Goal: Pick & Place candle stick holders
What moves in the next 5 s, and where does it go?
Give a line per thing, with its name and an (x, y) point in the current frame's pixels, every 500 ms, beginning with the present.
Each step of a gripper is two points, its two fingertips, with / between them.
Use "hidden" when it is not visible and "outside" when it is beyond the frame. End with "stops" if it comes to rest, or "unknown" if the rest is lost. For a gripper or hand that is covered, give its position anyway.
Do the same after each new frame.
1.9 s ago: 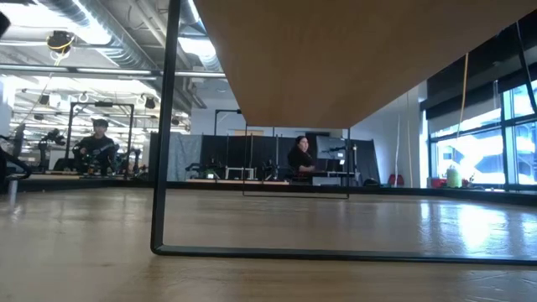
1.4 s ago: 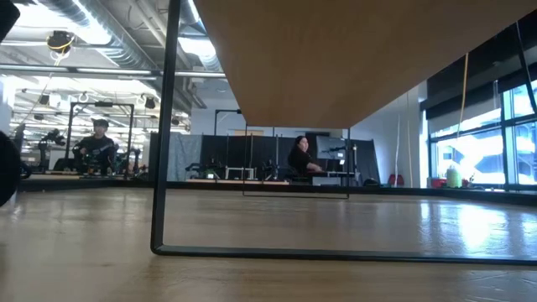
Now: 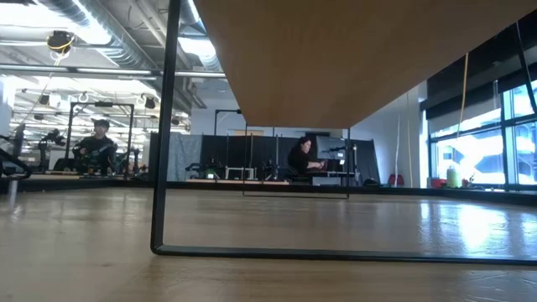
robot's right gripper: (420, 59)/(421, 60) (426, 60)/(426, 60) (424, 1)/(425, 2) outside outside outside outside outside outside outside outside

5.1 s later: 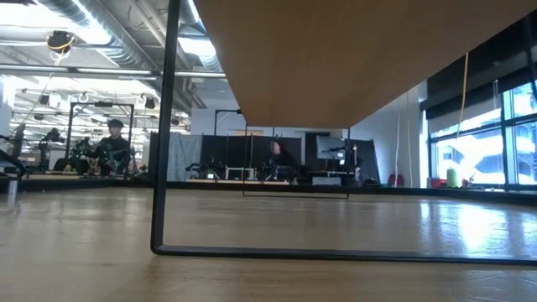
robot's left gripper: outside outside outside outside outside outside outside outside outside outside (153, 6)/outside
robot's right gripper: outside outside outside outside (374, 18)/(383, 37) (352, 61)/(360, 78) (338, 76)/(348, 93) (335, 82)/(345, 99) (334, 78)/(347, 100) (333, 79)/(349, 104) (342, 83)/(361, 107)

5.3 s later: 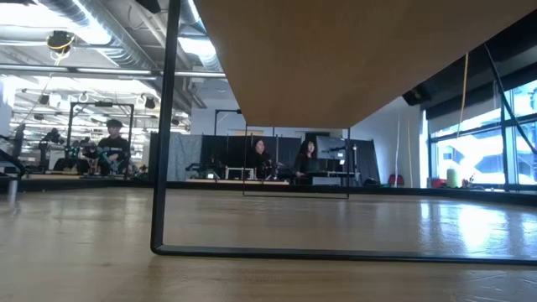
robot's left gripper: (154, 12)/outside (148, 10)/outside (145, 12)/outside (120, 16)/outside outside outside outside outside outside outside outside
robot's right gripper: (343, 72)/(362, 95) (338, 79)/(357, 101) (333, 74)/(350, 97) (330, 63)/(346, 87) outside outside outside outside outside outside outside

